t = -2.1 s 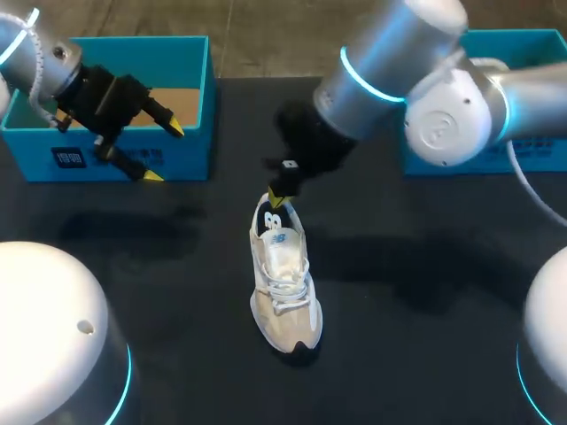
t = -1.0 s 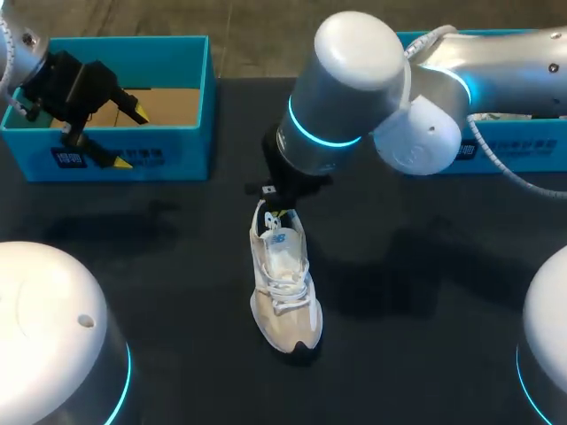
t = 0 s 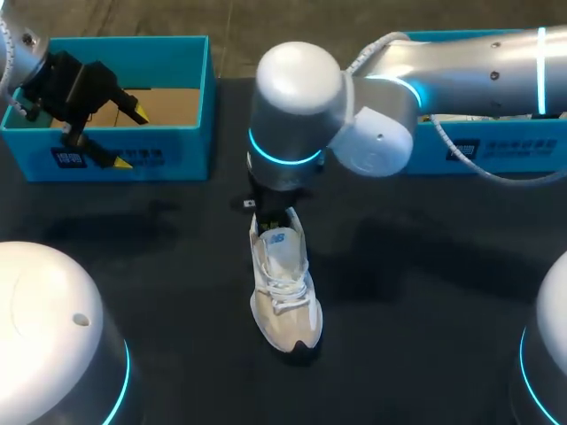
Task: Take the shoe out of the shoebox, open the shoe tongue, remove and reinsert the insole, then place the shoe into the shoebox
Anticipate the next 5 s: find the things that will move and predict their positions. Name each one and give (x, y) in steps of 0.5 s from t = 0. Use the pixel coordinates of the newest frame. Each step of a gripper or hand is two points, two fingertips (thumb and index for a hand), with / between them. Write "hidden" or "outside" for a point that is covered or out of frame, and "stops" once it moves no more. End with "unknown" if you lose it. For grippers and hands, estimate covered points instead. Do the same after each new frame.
robot's right gripper: (266, 224)/(266, 224) (269, 238)/(269, 238) (266, 222)/(266, 222) (265, 219)/(265, 219) (263, 223)/(263, 223) (261, 220)/(261, 220) (264, 229)/(264, 229) (269, 238)/(269, 238) (261, 233)/(261, 233) stops

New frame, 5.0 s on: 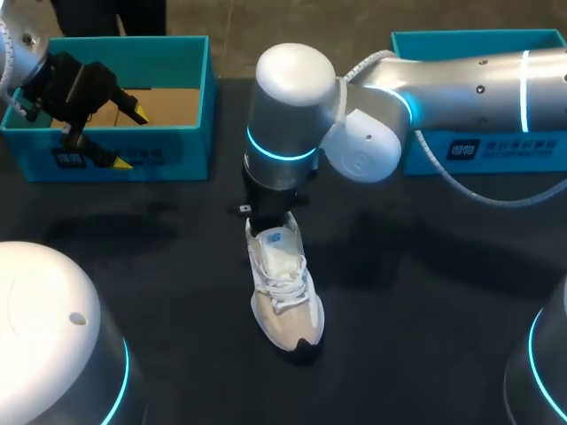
hand on the left: outside (85, 36)/(75, 46) (101, 41)/(92, 51) (123, 37)/(115, 49) (126, 36)/(117, 48) (116, 33)/(107, 44) (96, 17)/(90, 24) outside outside outside outside
hand on the right: outside (224, 6)/(228, 12) (248, 40)/(256, 50) (269, 69)/(279, 79) (276, 62)/(285, 73) outside (213, 67)/(220, 76) outside outside outside outside
robot's right gripper: (260, 235)/(260, 235) (264, 241)/(264, 241) (272, 243)/(272, 243) (279, 238)/(279, 238) (273, 232)/(273, 232) (269, 225)/(269, 225) (269, 222)/(269, 222) (280, 231)/(280, 231) (283, 247)/(283, 247) (276, 247)/(284, 245) (254, 249)/(296, 242)

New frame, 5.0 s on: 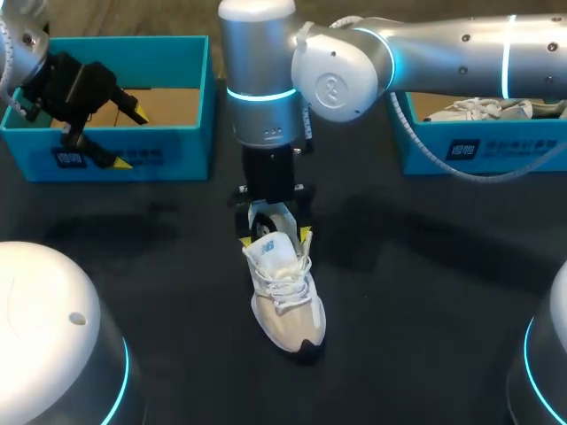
robot's right gripper: (254, 249)/(296, 242) (249, 243)/(297, 234) (251, 238)/(296, 226) (268, 248)/(279, 244) (273, 250)/(285, 246) (271, 241)/(282, 236) (273, 235)/(290, 222) (277, 225)/(293, 191) (270, 223)/(278, 179) (257, 215)/(250, 174) (262, 222)/(246, 184)

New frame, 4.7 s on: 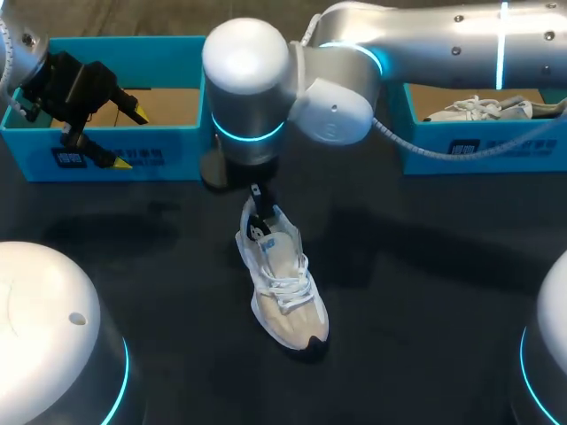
white and beige sneaker: (283, 274) (283, 274) (284, 261) (289, 242) (310, 207) (317, 194) (346, 167) (397, 126) (425, 106) (446, 93) (466, 80)
robot's right gripper: (262, 214)/(248, 175) (260, 222)/(246, 192) (262, 216)/(259, 210) (256, 189)/(254, 183) (278, 140)/(276, 134) (283, 123)/(280, 117) (301, 110)/(298, 104) (378, 65)/(376, 60) (400, 59)/(398, 53) (400, 58)/(398, 53) (445, 33)/(443, 28)

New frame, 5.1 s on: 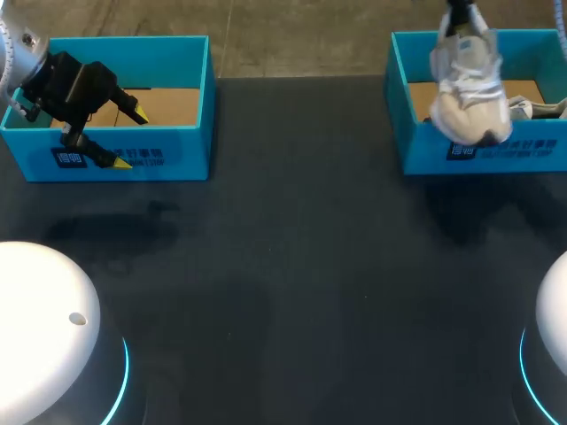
white and beige sneaker: (470, 77) (504, 46) (506, 34) (501, 33) (496, 33) (493, 25) (495, 23) (496, 25) (492, 39) (485, 56) (480, 69)
robot's right gripper: (458, 28)/(457, 23) (509, 7)/(508, 2) outside (526, 6)/(528, 2) (527, 6)/(530, 2) (552, 8)/(557, 5) outside outside (564, 22)/outside (551, 49)/(557, 47) (544, 60)/(550, 58)

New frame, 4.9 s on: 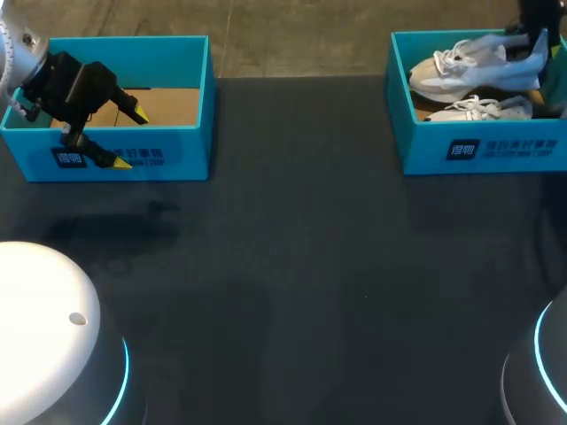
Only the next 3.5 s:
white and beige sneaker: (480, 67) (478, 77) stops
robot's left gripper: (143, 125)/(129, 166) (143, 125)/(129, 166) (143, 125)/(129, 166) (143, 125)/(129, 166) (143, 125)/(129, 166) (143, 125)/(129, 166) (145, 100)/(150, 137) (141, 88)/(165, 111)
robot's right gripper: (545, 58)/(551, 56) (540, 68)/(546, 66) (537, 78)/(543, 77) (520, 75)/(554, 68) (512, 63)/(553, 53) (519, 58)/(560, 50) (526, 66)/(565, 55) (544, 77)/outside

